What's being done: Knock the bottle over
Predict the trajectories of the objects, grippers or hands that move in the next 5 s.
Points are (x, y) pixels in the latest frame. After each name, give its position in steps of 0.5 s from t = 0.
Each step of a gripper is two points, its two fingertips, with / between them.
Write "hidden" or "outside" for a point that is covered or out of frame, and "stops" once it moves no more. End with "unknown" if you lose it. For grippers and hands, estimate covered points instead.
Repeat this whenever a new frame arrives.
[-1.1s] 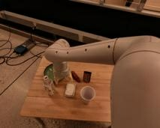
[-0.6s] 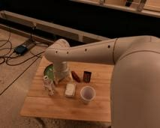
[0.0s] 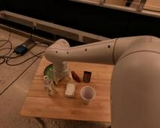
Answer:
robot's right gripper: (56, 83)/(71, 81) (56, 83)/(71, 81) (56, 83)/(71, 81) (56, 83)/(71, 82) (59, 84)/(74, 83) (58, 85)/(72, 83) (54, 83)/(68, 79) (52, 80)/(65, 76) (54, 78)/(66, 75) (57, 78)/(69, 75) (61, 77)/(73, 73)

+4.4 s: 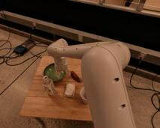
robot's right gripper: (57, 78)/(69, 75) (59, 78)/(71, 74) (61, 78)/(73, 74) (59, 82)/(71, 77) (55, 80)/(67, 75) (58, 80)/(69, 75) (60, 79)/(71, 74) (58, 80)/(69, 74) (55, 81)/(66, 75) (54, 81)/(65, 74) (56, 80)/(66, 73)

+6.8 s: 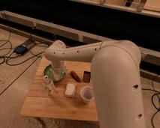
small white plastic bottle: (49, 86) (48, 86) (47, 87) (46, 87) (46, 87) (46, 87) (46, 88) stops
robot's right gripper: (56, 80)/(66, 73) (53, 83)/(63, 75) (51, 84)/(60, 76) (49, 85)/(59, 77) (53, 86)/(63, 78) (53, 86)/(63, 78) (51, 85)/(61, 77) (51, 84)/(62, 75) (50, 85)/(63, 75) (52, 84)/(61, 76) (56, 80)/(58, 79)

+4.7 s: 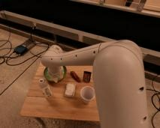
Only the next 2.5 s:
small white plastic bottle: (45, 89) (45, 89) (45, 89) (41, 91) (18, 101) (10, 108)
robot's right gripper: (54, 82)/(60, 77) (56, 80)/(57, 79) (53, 81)/(54, 80) (46, 87)/(46, 86) (36, 97)/(36, 96) (39, 93)/(40, 91)

